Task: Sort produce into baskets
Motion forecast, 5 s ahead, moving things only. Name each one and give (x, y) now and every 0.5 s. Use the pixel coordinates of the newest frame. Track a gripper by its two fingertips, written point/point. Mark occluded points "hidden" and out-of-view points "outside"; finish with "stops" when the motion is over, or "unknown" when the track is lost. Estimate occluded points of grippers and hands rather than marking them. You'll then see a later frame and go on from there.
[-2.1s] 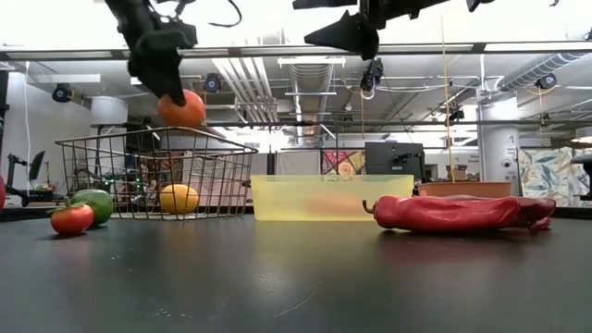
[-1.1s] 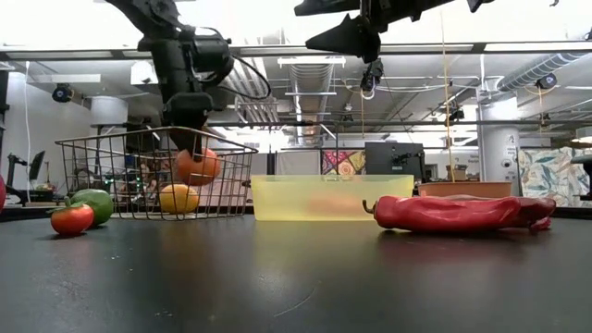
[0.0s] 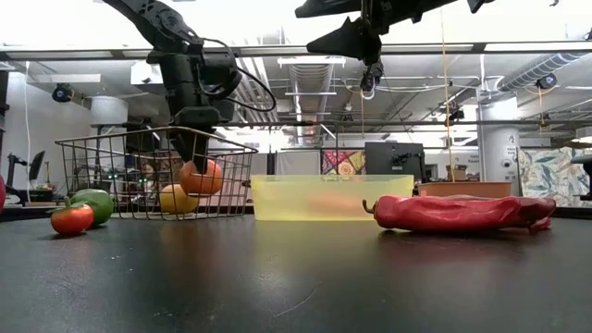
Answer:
orange round fruit: (200, 177) (188, 196) stops
left gripper: (203, 174)/(193, 169) (204, 170)/(193, 169) (215, 91)/(207, 105) (205, 73)/(202, 91) (195, 56)/(197, 77) (185, 38)/(192, 63) (188, 39)/(195, 62) (191, 41)/(197, 61) stops
right gripper: (306, 46)/(295, 14) (306, 47)/(295, 14) (316, 70)/(302, 35) (373, 96)/(371, 72) (430, 121)/(439, 109) (487, 147)/(508, 145) (492, 163)/(516, 166) (497, 180)/(523, 187) (506, 194)/(531, 204) (515, 206)/(532, 215) (519, 215)/(533, 221)

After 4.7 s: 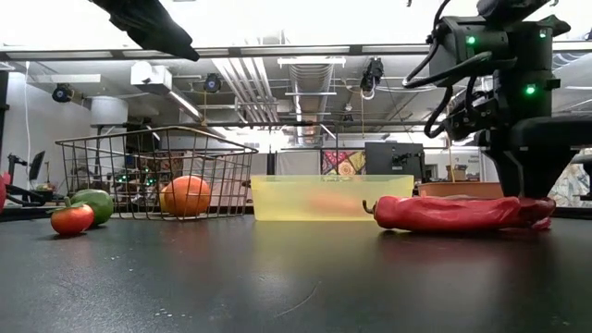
small green vegetable: hidden (531, 222) (497, 197) (434, 149) (388, 115) (411, 137) (434, 158) (452, 175) hidden hidden hidden
small wrinkled red chili: (539, 223) (552, 222) stops
left gripper: (192, 42)/(198, 60) (192, 42)/(198, 60) (194, 43)/(199, 62) (197, 45)/(201, 64) (199, 46)/(203, 67) (199, 46)/(202, 67) (200, 46)/(202, 67) (200, 46)/(202, 68) (201, 50)/(203, 71) (203, 55)/(204, 76) (203, 66)/(205, 85)
right gripper: (516, 211)/(531, 218) (521, 218)/(534, 223) (490, 193)/(499, 197) (428, 146)/(436, 149) (383, 113)/(389, 114) (405, 135)/(413, 136) (427, 158)/(436, 158) (441, 172)/(451, 171) (422, 152)/(434, 153) (406, 133)/(418, 135) (413, 125)/(421, 128)

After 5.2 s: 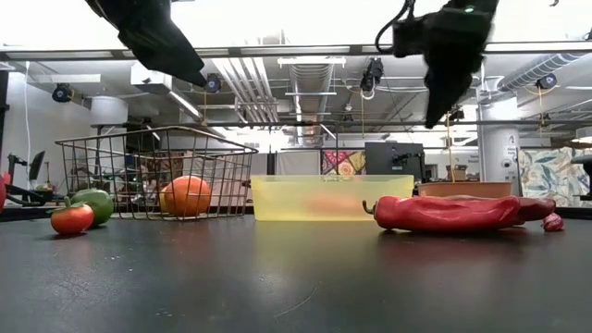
long dark red pepper: (487, 210) (487, 210) (487, 210) (484, 209) (477, 201) (452, 174) (378, 130) (349, 125) (347, 158) (348, 171) hidden
right gripper: (426, 126)/(430, 129) (474, 171)/(493, 175) (498, 206)/(521, 214) (501, 210)/(516, 217) (497, 197)/(505, 204) (472, 167)/(478, 172) (394, 126)/(399, 130) (360, 124)/(364, 128) (355, 157)/(359, 161) (356, 170)/(361, 173) (355, 170)/(360, 174)

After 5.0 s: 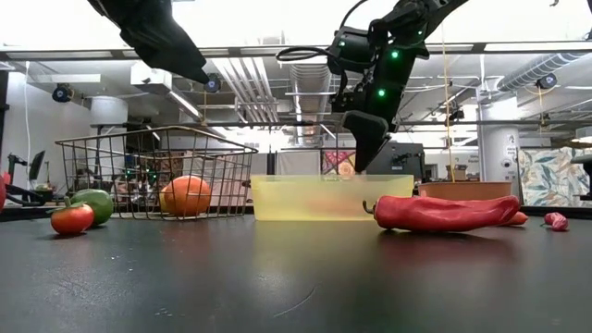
left gripper: (206, 62)/(209, 81) (186, 36)/(197, 71) (147, 22)/(161, 54) (108, 36)/(104, 57) (88, 34)/(77, 52) outside outside outside outside outside outside
right gripper: (355, 170)/(360, 174) (351, 154)/(357, 157) (344, 146)/(351, 148) (342, 142)/(347, 145) (339, 138)/(346, 141) (336, 134)/(345, 138) (335, 133)/(343, 137) stops

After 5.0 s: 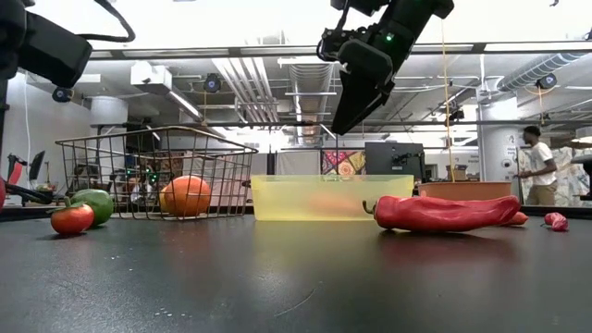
red pomegranate: (0, 194) (2, 194) (0, 194) (2, 194) (3, 194) (4, 194) (4, 194) (8, 184) (29, 136) (50, 87) (114, 79)
left gripper: outside outside outside outside outside outside outside outside outside (69, 68)/(54, 63) (126, 75)/(113, 70)

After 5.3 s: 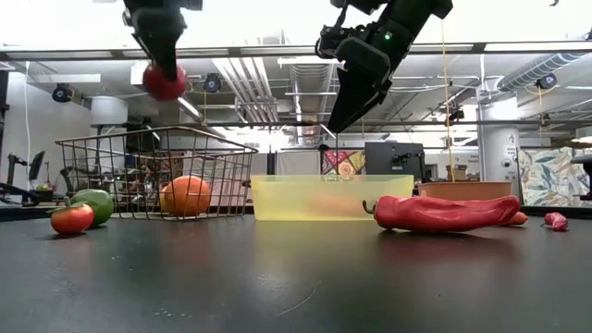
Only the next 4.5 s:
red pomegranate: (164, 81) (156, 139) (146, 175) (145, 190) (146, 197) stops
left gripper: (173, 80)/(163, 76) (164, 137)/(152, 132) (155, 173)/(142, 168) (154, 185)/(140, 179) (154, 182)/(137, 175) (171, 122)/(158, 130) (192, 52)/(186, 75) (196, 31)/(195, 57) (199, 36)/(197, 63) (205, 50)/(201, 71)
right gripper: (327, 129)/(336, 133) (325, 128)/(333, 133) (321, 125)/(328, 131) (319, 124)/(327, 130) (319, 124)/(327, 130) (332, 115)/(342, 124) (378, 109)/(389, 122) (463, 138)/(472, 143) (492, 181)/(501, 184) (497, 215)/(508, 221)

